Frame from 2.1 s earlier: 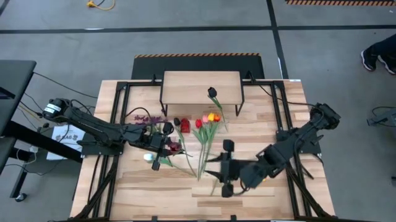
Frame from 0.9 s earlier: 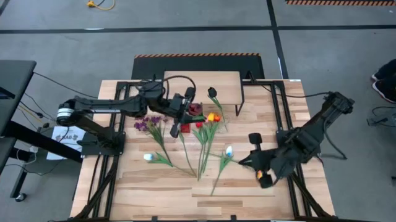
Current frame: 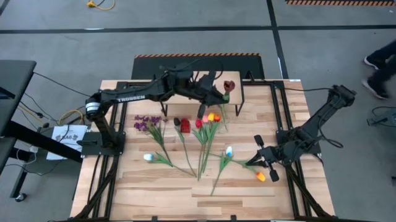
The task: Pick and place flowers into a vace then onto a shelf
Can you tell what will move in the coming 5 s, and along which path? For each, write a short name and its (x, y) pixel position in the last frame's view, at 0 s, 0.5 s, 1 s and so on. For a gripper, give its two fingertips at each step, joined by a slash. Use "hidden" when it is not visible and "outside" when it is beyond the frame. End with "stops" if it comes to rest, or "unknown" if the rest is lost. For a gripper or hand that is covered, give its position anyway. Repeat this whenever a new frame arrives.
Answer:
dark red flower: (228, 99) (230, 100) (231, 104) (230, 105) (228, 108) (224, 114) (221, 120) (220, 121) stops
robot's left gripper: (228, 101)/(228, 101) (230, 102)/(230, 102) (231, 105)/(231, 106) (231, 106)/(230, 109) (230, 108)/(229, 113) (225, 112)/(223, 119) (221, 109)/(219, 118) (222, 104)/(220, 114) (216, 100)/(215, 111) (207, 109)/(206, 123) (202, 116)/(201, 130)
robot's right gripper: (246, 165)/(246, 165) (245, 167)/(245, 167) (245, 167)/(245, 167) (245, 168)/(245, 168) (245, 168)/(245, 168) (245, 168)/(245, 168) (245, 168)/(245, 168) (245, 168)/(245, 168) (244, 163)/(244, 163) (245, 172)/(245, 170) (252, 174)/(253, 171)

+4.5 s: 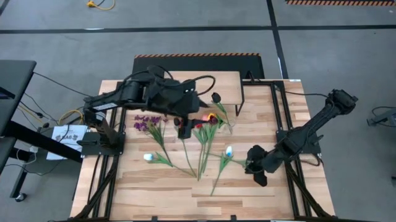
orange-yellow tulip: (240, 165) (240, 165) (240, 166) (240, 166) (240, 166) (240, 166) (240, 166) (240, 166) (238, 167) (237, 158) (236, 155)
white and blue tulip: (223, 168) (223, 168) (222, 169) (222, 170) (222, 170) (222, 170) (222, 170) (222, 170) (222, 175) (221, 169) (208, 175)
robot's left gripper: (207, 109)/(206, 123) (202, 116)/(201, 130) (202, 117)/(200, 131) (200, 118)/(199, 131) (200, 118)/(199, 131) (200, 119)/(199, 133) (185, 124)/(183, 140) (168, 124)/(166, 137) (162, 140)/(157, 152) (166, 141)/(161, 153) (165, 144)/(158, 156)
robot's right gripper: (245, 172)/(245, 170) (252, 174)/(253, 171) (249, 175)/(250, 172) (251, 165)/(252, 162) (253, 168)/(254, 165) (254, 170)/(254, 167) (253, 170)/(253, 166) (253, 170)/(254, 167) (253, 168)/(253, 168) (255, 156)/(255, 156) (255, 151)/(255, 151)

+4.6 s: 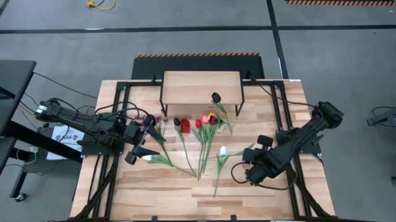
orange-yellow tulip: (238, 156) (235, 155) (233, 153) (229, 154) (225, 156) stops
white and blue tulip: (220, 168) (205, 176) (190, 185) (181, 191) stops
robot's left gripper: (166, 141)/(160, 153) (165, 144)/(158, 156) (165, 144)/(158, 156) (165, 144)/(159, 156) (175, 158)/(168, 168) (193, 165)/(188, 176) (202, 164)/(199, 175) (204, 159)/(203, 169) (202, 159)/(201, 168) (201, 162)/(200, 168) (200, 166)/(200, 166)
robot's right gripper: (254, 156)/(254, 156) (253, 151)/(253, 150) (248, 155)/(248, 155) (250, 150)/(250, 150) (240, 151)/(240, 151) (240, 151)/(240, 151) (240, 151)/(240, 151) (239, 151)/(239, 151) (238, 150)/(238, 150) stops

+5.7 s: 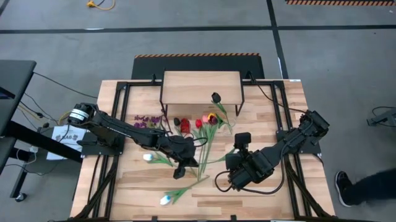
orange-yellow tulip: (224, 158) (223, 164) (223, 164) (224, 158) (167, 138) (173, 150) (181, 158) (196, 154) (203, 149) (204, 146) (204, 145)
robot's left gripper: (198, 166)/(198, 166) (196, 164)/(196, 164) (198, 165)/(198, 165) (188, 159)/(188, 159) (161, 146)/(161, 146) (161, 152)/(161, 152) (167, 161)/(167, 161) (178, 158)/(178, 158) (180, 154)/(180, 154) stops
robot's right gripper: (235, 156)/(235, 145) (226, 174)/(224, 162) (211, 165)/(212, 151) (242, 120)/(246, 112) (242, 137)/(246, 129) (216, 172)/(218, 166) (199, 169)/(198, 163) (194, 168)/(194, 154) (193, 169)/(192, 153) (192, 166)/(192, 149) (186, 162)/(187, 147)

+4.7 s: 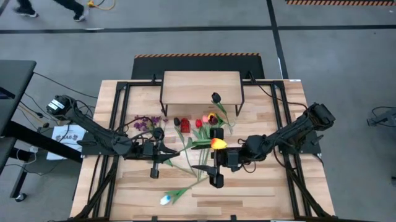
orange-yellow tulip: (204, 145) (205, 146) (204, 148) (204, 146) (201, 147) (204, 150) (220, 144) (240, 127) (240, 118) (240, 108) (233, 111)
robot's left gripper: (180, 154)/(180, 154) (180, 153)/(180, 153) (180, 154)/(180, 154) (180, 154)/(180, 154) (180, 154)/(180, 156) (178, 149)/(176, 162) (170, 143)/(168, 157) stops
robot's right gripper: (190, 166)/(191, 150) (187, 151)/(190, 137) (191, 157)/(195, 142) (192, 150)/(195, 139) (191, 141)/(191, 140) (191, 145)/(191, 144) (207, 143)/(207, 143) (235, 114)/(235, 114) (243, 98)/(243, 98) (236, 100)/(236, 100) (234, 110)/(237, 105)

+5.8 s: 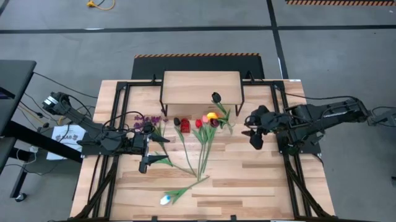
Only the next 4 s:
robot's left gripper: (170, 142)/(169, 156) (170, 142)/(169, 156) (162, 142)/(159, 157) (154, 143)/(151, 156) (154, 145)/(150, 158) (154, 147)/(150, 160) (153, 150)/(148, 164) stops
robot's right gripper: (242, 133)/(244, 126) (232, 157)/(233, 149) (221, 165)/(222, 158) (218, 164)/(220, 157) (217, 157)/(220, 153) (215, 158)/(218, 156) (212, 154)/(215, 153) (206, 153)/(210, 152) (206, 153)/(210, 152)

